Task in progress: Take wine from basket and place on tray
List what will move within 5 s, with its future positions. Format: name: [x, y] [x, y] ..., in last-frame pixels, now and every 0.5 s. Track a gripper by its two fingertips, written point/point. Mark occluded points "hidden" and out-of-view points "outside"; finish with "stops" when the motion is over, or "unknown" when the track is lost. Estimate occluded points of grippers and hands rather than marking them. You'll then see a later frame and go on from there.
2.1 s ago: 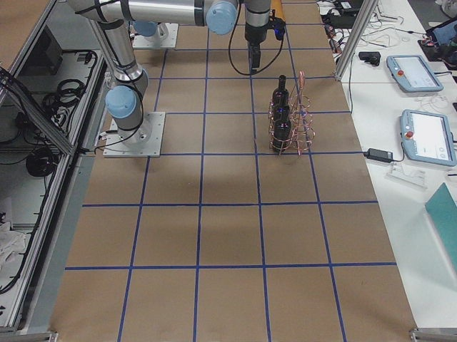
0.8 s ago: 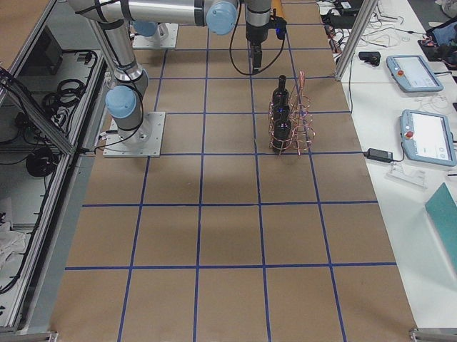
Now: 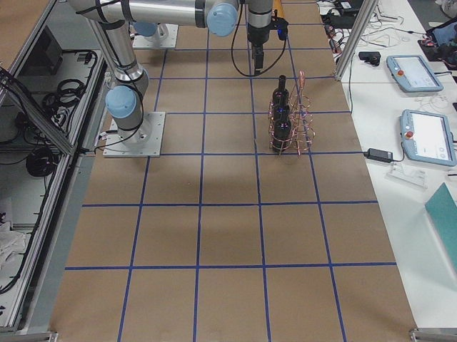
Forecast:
dark wine bottle: [282, 118] [282, 118] [282, 118] [282, 118] [282, 118] [282, 118] [282, 118] [282, 117] [282, 114] [280, 99] [272, 84]
robot's right gripper: [256, 59]/[259, 74] [266, 67]/[272, 81] [273, 81]/[280, 95] [278, 89]/[284, 100] [283, 94]/[288, 104] [283, 96]/[288, 104] [283, 96]/[287, 104] [284, 98]/[286, 103] [286, 94]/[288, 99] [283, 74]/[286, 79] [269, 57]/[272, 62]

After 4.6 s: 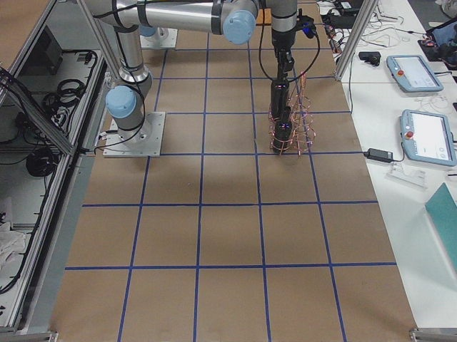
dark wine bottle: [280, 95] [269, 79] [259, 63] [248, 53] [236, 50] [229, 51] stops
robot's right gripper: [280, 68]/[282, 74] [267, 54]/[270, 59] [260, 36]/[261, 41] [252, 25]/[252, 30] [240, 27]/[240, 31] [232, 31]/[231, 35] [232, 28]/[231, 35] [239, 21]/[238, 33] [258, 28]/[259, 40] [267, 40]/[269, 53] [259, 43]/[260, 57]

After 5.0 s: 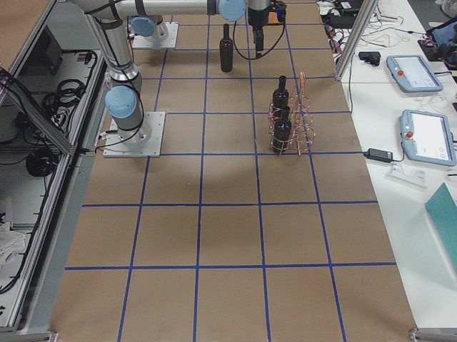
dark wine bottle: [226, 52] [226, 52] [226, 52] [226, 52] [226, 52] [226, 52] [226, 52] [226, 52] [227, 50] [235, 34] [241, 19]
robot's left gripper: outside outside outside [227, 0]/[229, 12] [226, 13]/[227, 25] [227, 17]/[227, 29] [225, 20]/[226, 32] [225, 22]/[226, 33] [225, 26]/[225, 31] [229, 16]/[229, 20] outside
robot's right gripper: [257, 43]/[259, 57] [248, 44]/[249, 58] stops

